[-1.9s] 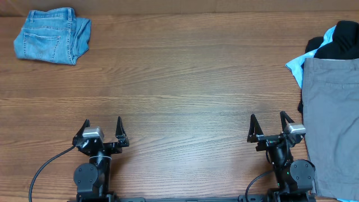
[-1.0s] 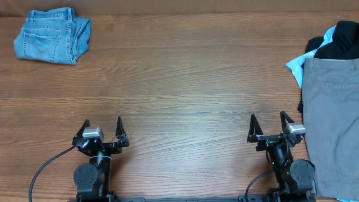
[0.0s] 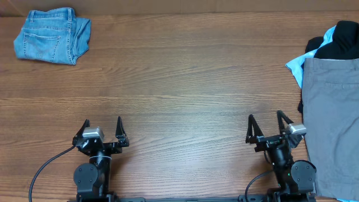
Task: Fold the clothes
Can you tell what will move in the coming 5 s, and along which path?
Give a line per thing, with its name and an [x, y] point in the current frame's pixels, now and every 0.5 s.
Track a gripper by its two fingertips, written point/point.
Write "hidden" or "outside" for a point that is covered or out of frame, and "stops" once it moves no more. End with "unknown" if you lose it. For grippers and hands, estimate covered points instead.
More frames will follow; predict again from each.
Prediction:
robot's right gripper: [250, 116]/[276, 111] [247, 125]/[263, 110] [266, 87]/[292, 84] [283, 38]/[311, 48] [298, 56]/[325, 65] [297, 66]/[323, 70] [302, 68]/[322, 70] [303, 65]/[320, 68] [304, 67]/[318, 69] [312, 68]/[313, 68] [308, 65]/[321, 68]

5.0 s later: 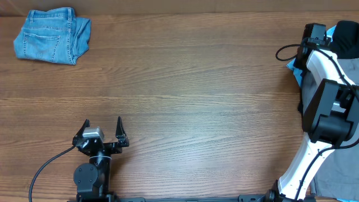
gray shorts: [337, 130] [337, 130] [337, 130] [337, 130] [337, 130] [337, 130] [338, 129] [339, 128] [297, 107] [244, 81] [198, 80]
robot's right gripper: [308, 65]/[321, 68] [307, 64]/[320, 68] [306, 66]/[321, 71] [311, 67]/[318, 70] [312, 67]/[317, 69] [313, 67]/[316, 68] [315, 67]/[316, 67] [322, 61]/[322, 61] [317, 24]/[317, 25] [188, 25]/[189, 25] [121, 72]/[131, 69]

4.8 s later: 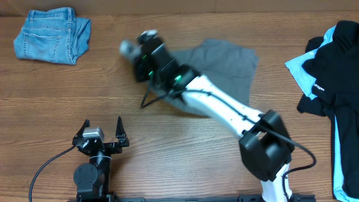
gray shorts: [203, 79] [189, 83] [185, 85] stops
robot's left gripper: [89, 121]/[119, 118] [89, 121]/[119, 118] [89, 121]/[119, 118] [89, 121]/[119, 118] [91, 114]/[121, 114] [104, 108]/[136, 119] [119, 65]/[145, 78] [119, 68]/[144, 65] [130, 73]/[138, 72] [134, 85]/[134, 85] [129, 86]/[129, 86]
robot's right gripper: [130, 65]/[136, 64] [141, 64]/[159, 62] [204, 74]/[231, 79] [200, 74]/[222, 84] [202, 80]/[223, 91] [201, 78]/[222, 90] [202, 78]/[223, 90] [203, 77]/[224, 88] [204, 77]/[225, 89] [219, 98]/[223, 100] [230, 103]/[236, 106]

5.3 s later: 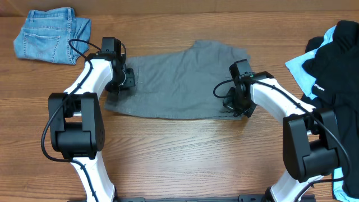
gray shorts: [182, 85] [179, 87] [171, 92] [171, 92] [171, 92] [171, 92] [171, 92] [171, 92] [168, 92] [155, 88] [163, 89]
robot's left gripper: [127, 87]/[127, 87] [121, 90]/[121, 90] [111, 97]/[111, 97] [88, 86]/[110, 78] [80, 85]/[103, 77] [89, 86]/[110, 80] [96, 88]/[114, 83] [114, 88]/[116, 87] [102, 93]/[103, 92] [102, 63]/[102, 63] [140, 60]/[140, 60]
robot's right gripper: [233, 110]/[234, 110] [236, 117]/[236, 117] [247, 124]/[247, 124] [237, 85]/[260, 100] [234, 82]/[257, 97] [232, 82]/[255, 97] [232, 82]/[255, 97] [232, 82]/[255, 97] [224, 77]/[245, 92] [197, 87]/[214, 96] [195, 88]/[212, 97]

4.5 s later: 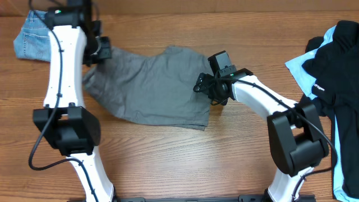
gray shorts: [154, 88] [164, 89] [174, 90] [176, 89] [177, 89] [178, 89] [178, 89] [178, 89] [185, 91] stops
robot's left gripper: [105, 62]/[105, 62] [143, 59]/[143, 59] [168, 59]/[168, 59] [178, 66]/[179, 66] [173, 68]/[193, 73] [148, 66]/[170, 67] [144, 77]/[164, 77] [145, 84]/[164, 84] [144, 86]/[160, 86] [148, 79]/[162, 79] [167, 82]/[172, 83]
robot's right gripper: [196, 88]/[214, 96] [195, 88]/[212, 97] [195, 88]/[212, 97] [200, 86]/[218, 97] [201, 85]/[220, 97] [222, 68]/[240, 84] [194, 80]/[212, 88] [208, 95]/[208, 95] [219, 105]/[223, 107] [224, 70]/[229, 73] [215, 78]/[215, 78]

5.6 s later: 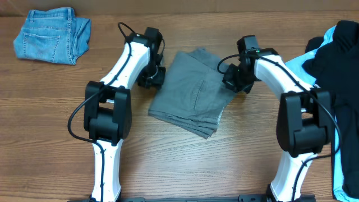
gray shorts: [192, 93] [192, 93] [194, 95] [198, 101] [199, 103] [199, 103] [202, 103] [180, 91] [134, 61] [95, 41] [74, 32]
robot's left gripper: [150, 87]/[159, 88] [148, 79]/[162, 80] [148, 79]/[163, 80] [149, 77]/[173, 79] [160, 84]/[181, 86] [169, 87]/[188, 89] [184, 91]/[184, 91] [157, 78]/[157, 78] [111, 47]/[111, 47] [58, 22]/[58, 22] [49, 17]/[49, 17]
robot's right gripper: [229, 87]/[229, 87] [213, 99]/[216, 100] [214, 126]/[215, 127] [220, 121]/[236, 127] [217, 86]/[241, 98] [217, 83]/[242, 95] [218, 82]/[242, 94] [217, 80]/[241, 91] [217, 77]/[241, 89] [218, 76]/[242, 88] [220, 76]/[245, 87]

